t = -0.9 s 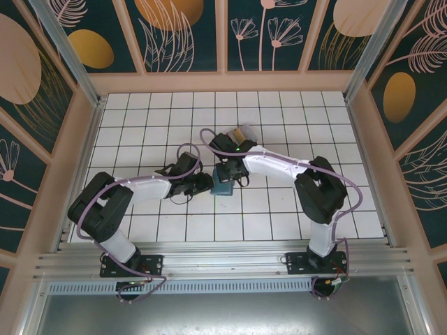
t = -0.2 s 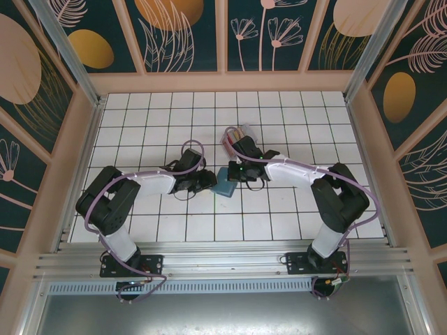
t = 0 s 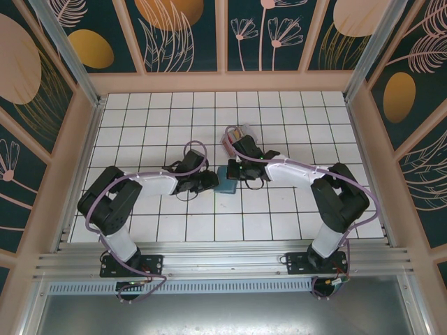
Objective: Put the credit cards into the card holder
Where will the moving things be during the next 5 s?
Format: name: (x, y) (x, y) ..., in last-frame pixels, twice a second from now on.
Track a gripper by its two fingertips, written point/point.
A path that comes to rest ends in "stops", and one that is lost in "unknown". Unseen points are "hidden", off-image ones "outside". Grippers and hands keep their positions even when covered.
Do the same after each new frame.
blue card holder: (226, 180) (234, 179) (239, 178) (243, 181) (245, 181) (245, 182) (245, 182) (244, 183) (242, 185) (240, 189) (255, 184)
robot's left gripper: (211, 185)/(217, 182) (222, 186)/(228, 184) (215, 171)/(222, 168) (236, 168)/(240, 167) (237, 169)/(240, 169) (237, 169)/(240, 169) (237, 169)/(240, 169) (237, 169)/(240, 169) (240, 171)/(242, 171) (236, 174)/(239, 173) (211, 147)/(222, 145)
robot's right gripper: (230, 173)/(230, 173) (236, 177)/(236, 177) (241, 176)/(241, 176) (245, 179)/(246, 179) (250, 171)/(250, 171) (246, 176)/(246, 176) (245, 176)/(245, 176) (244, 178)/(244, 178) (245, 183)/(245, 183) (242, 189)/(242, 189) (257, 181)/(257, 181)

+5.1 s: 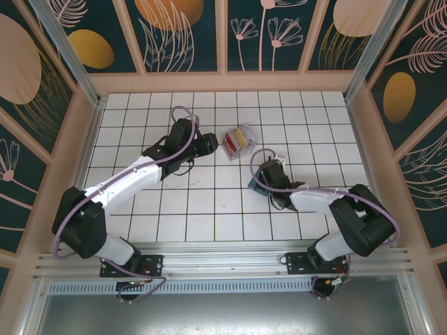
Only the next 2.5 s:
blue card holder: (261, 181) (268, 164) stops
robot's left gripper: (203, 143)/(214, 140) (180, 147)/(194, 141) (140, 142)/(161, 128) (111, 163)/(132, 149) (105, 167)/(129, 154) (113, 160)/(138, 153)
robot's right gripper: (264, 176)/(264, 176) (266, 146)/(273, 148) (290, 117)/(307, 121) (315, 144)/(339, 154) (310, 151)/(334, 159) (304, 151)/(328, 156)

